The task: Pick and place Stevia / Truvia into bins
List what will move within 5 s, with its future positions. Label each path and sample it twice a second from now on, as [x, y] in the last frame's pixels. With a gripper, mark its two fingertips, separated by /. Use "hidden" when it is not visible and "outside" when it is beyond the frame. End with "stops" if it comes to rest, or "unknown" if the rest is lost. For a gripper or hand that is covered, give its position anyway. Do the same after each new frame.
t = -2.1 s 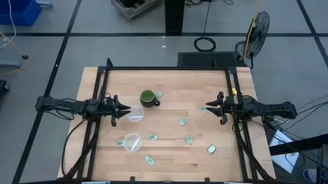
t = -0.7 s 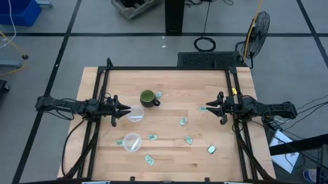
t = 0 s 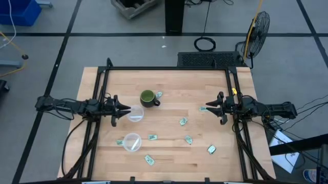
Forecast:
robot's left gripper: [131, 109]/[131, 112] [131, 109]/[131, 112] [131, 106]/[131, 109] [130, 105]/[131, 108] [130, 101]/[130, 104] [127, 95]/[128, 98] stops
robot's right gripper: [206, 109]/[205, 105] [206, 109]/[205, 105] [206, 109]/[205, 105] [206, 109]/[205, 105] [206, 104]/[207, 101] [197, 95]/[198, 91] [171, 93]/[172, 89] [162, 96]/[162, 91] [160, 97]/[162, 91] [158, 98]/[159, 93] [158, 97]/[159, 94]

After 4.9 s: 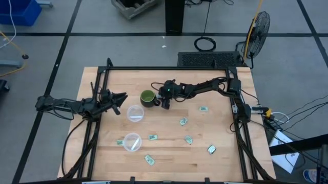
green sweetener packet: [159, 95] [159, 95] hidden hidden [137, 109] [137, 112] [136, 117] stops
robot's left gripper: [126, 94]/[128, 96] [127, 94]/[128, 96] [127, 94]/[128, 96] [127, 94]/[127, 96] [116, 83]/[117, 86] [117, 83]/[118, 86] [117, 83]/[118, 86] [118, 84]/[119, 86] [118, 84]/[119, 87] [119, 86]/[120, 89] [123, 85]/[125, 89]
robot's right gripper: [158, 98]/[159, 94] [162, 99]/[162, 98] [169, 109]/[169, 109] [150, 121]/[150, 121] [136, 116]/[136, 116] [137, 110]/[137, 110] [137, 110]/[137, 109] [137, 109]/[137, 108] [136, 108]/[136, 107] [151, 106]/[151, 105] [188, 99]/[188, 98]

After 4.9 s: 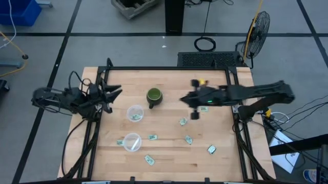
robot's left gripper: [122, 85]/[123, 89] [121, 107]/[122, 111] [114, 127]/[115, 130] [111, 137]/[113, 140] [111, 140]/[113, 144] [114, 139]/[116, 142] [110, 142]/[111, 146] [113, 140]/[114, 143] [117, 138]/[119, 142] stops
robot's right gripper: [181, 99]/[181, 99] [195, 101]/[195, 99] [193, 98]/[195, 93] [193, 98]/[195, 93] [193, 98]/[195, 93] [193, 98]/[195, 93] [193, 98]/[195, 93] [193, 98]/[195, 93] [193, 98]/[195, 93] [193, 99]/[194, 93] [190, 100]/[191, 95]

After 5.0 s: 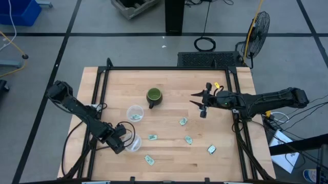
green sweetener packet: [203, 109] [203, 109] [203, 109] [203, 109] [203, 109] [203, 109] [203, 109] [203, 109] [203, 109] [198, 108] [188, 107]
robot's left gripper: [117, 139]/[119, 142] [116, 139]/[117, 140] [111, 140]/[111, 140] [127, 135]/[127, 135] [131, 137]/[131, 137] [131, 136]/[132, 138] [137, 138]/[137, 139] [150, 120]/[150, 122] [151, 111]/[152, 115] [151, 111]/[152, 115] [152, 103]/[154, 107]
robot's right gripper: [190, 100]/[191, 95] [190, 100]/[191, 94] [190, 100]/[191, 95] [190, 100]/[191, 95] [190, 100]/[191, 95] [190, 100]/[191, 95] [198, 103]/[200, 98] [202, 111]/[203, 106] [203, 111]/[205, 106] [198, 108]/[198, 108] [186, 107]/[186, 107]

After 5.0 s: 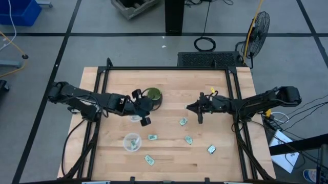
green sweetener packet: [188, 107] [177, 109] [172, 109] [172, 109] [171, 109] hidden hidden hidden hidden hidden hidden
robot's left gripper: [152, 103]/[154, 107] [167, 104]/[167, 109] [170, 104]/[170, 108] [171, 107]/[171, 111] [171, 108]/[171, 109] [166, 104]/[166, 104] [139, 108]/[139, 109] [135, 114]/[135, 115] [135, 113]/[136, 115] [139, 113]/[140, 115] [146, 110]/[147, 112]
robot's right gripper: [186, 107]/[186, 107] [176, 109]/[176, 109] [171, 108]/[171, 108] [171, 108]/[171, 107] [171, 109]/[171, 106] [171, 114]/[171, 108] [172, 119]/[172, 113] [172, 118]/[172, 112] [174, 120]/[174, 114] [182, 118]/[183, 113] [187, 119]/[188, 115]

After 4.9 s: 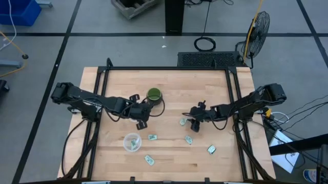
green sweetener packet: [183, 122] [182, 121] [182, 121] [182, 120] [180, 121] [174, 122] [171, 119] [169, 117] [168, 116] [168, 115] hidden
robot's left gripper: [146, 110]/[147, 113] [146, 110]/[147, 112] [146, 109]/[147, 112] [146, 108]/[147, 111] [148, 109]/[149, 111] [149, 108]/[150, 111] [161, 113]/[161, 116] [166, 111]/[166, 115] stops
robot's right gripper: [187, 120]/[189, 115] [184, 119]/[186, 115] [183, 119]/[185, 115] [183, 119]/[184, 116] [179, 119]/[179, 119] [173, 120]/[173, 120] [169, 116]/[169, 116] [168, 114]/[168, 114] [168, 115]/[168, 115] [168, 113]/[168, 113] [168, 114]/[168, 111]

